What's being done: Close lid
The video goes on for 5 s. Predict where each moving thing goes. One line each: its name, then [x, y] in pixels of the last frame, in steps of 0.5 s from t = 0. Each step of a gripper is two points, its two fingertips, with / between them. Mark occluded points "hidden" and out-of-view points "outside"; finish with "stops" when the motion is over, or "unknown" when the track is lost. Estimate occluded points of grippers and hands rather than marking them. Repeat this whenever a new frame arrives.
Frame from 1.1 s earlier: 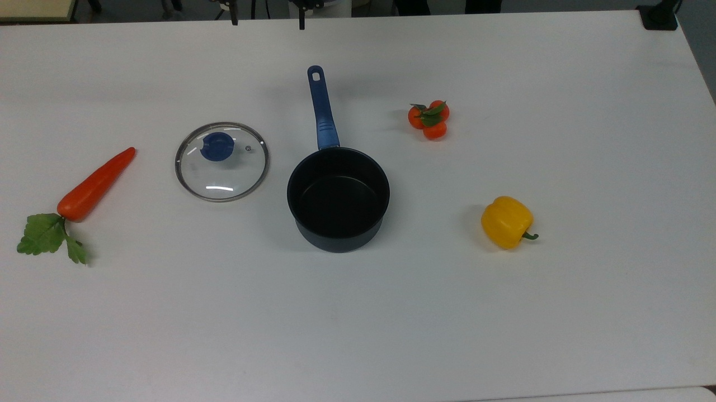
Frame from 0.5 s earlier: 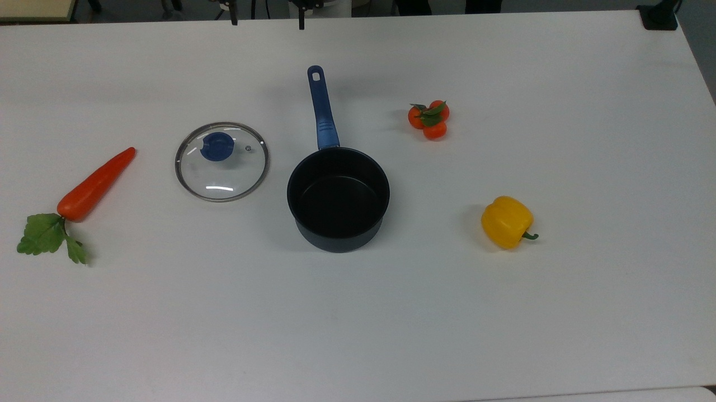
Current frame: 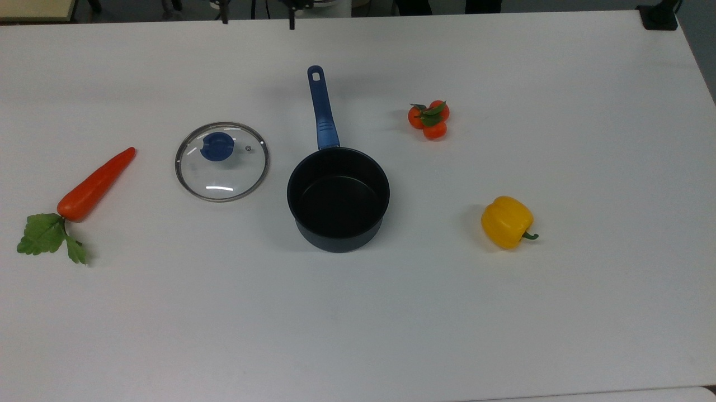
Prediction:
glass lid with blue knob: [222, 161] [222, 161] [222, 161] [222, 161] [222, 161] [222, 161] [222, 161] [224, 163] [217, 156] [231, 136] [319, 149]
gripper: [228, 20]/[288, 25] [171, 17]/[230, 25] [169, 59]/[223, 64] [179, 107]/[229, 112] [188, 137]/[237, 140] [191, 144]/[236, 147] [201, 148]/[235, 150] [204, 150]/[234, 152] [193, 142]/[225, 145] [205, 118]/[241, 121] [301, 133]/[338, 131]

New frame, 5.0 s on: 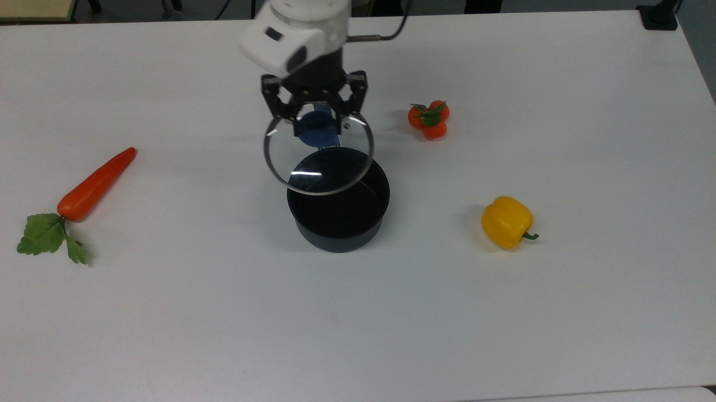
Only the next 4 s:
glass lid with blue knob: [319, 148] [338, 188] [339, 199] [336, 192] stops
gripper: [300, 132]/[337, 131] [321, 174]/[356, 170] [321, 184]/[356, 181] [319, 176]/[353, 174] [318, 177]/[352, 174] [319, 179]/[353, 177] [309, 172]/[364, 172] [296, 102]/[354, 105] [253, 34]/[314, 43]

